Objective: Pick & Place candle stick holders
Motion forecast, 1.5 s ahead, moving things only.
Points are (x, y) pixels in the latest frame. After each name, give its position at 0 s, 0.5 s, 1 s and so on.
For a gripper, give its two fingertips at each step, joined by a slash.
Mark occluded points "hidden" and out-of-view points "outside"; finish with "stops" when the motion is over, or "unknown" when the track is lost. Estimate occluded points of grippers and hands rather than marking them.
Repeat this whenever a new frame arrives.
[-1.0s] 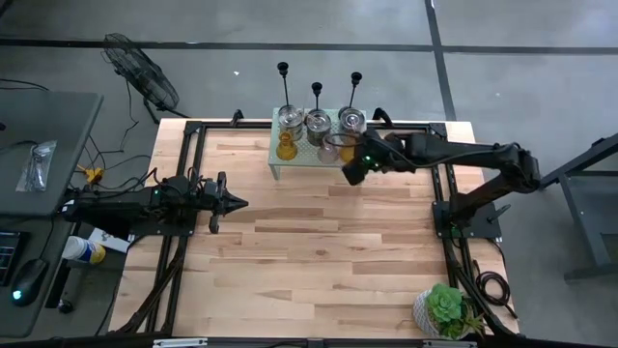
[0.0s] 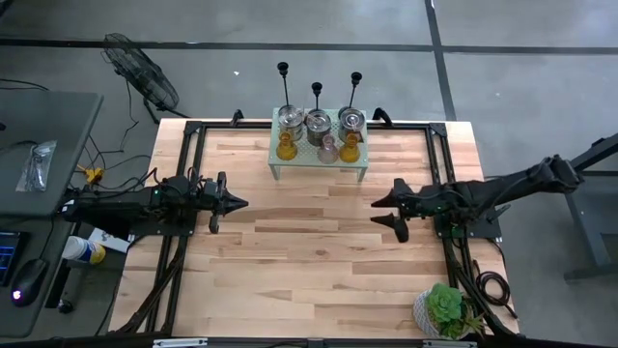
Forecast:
robot's right gripper: (370, 219)/(370, 207) (379, 220)/(378, 219) (384, 222)/(384, 222) (384, 217)/(384, 217)

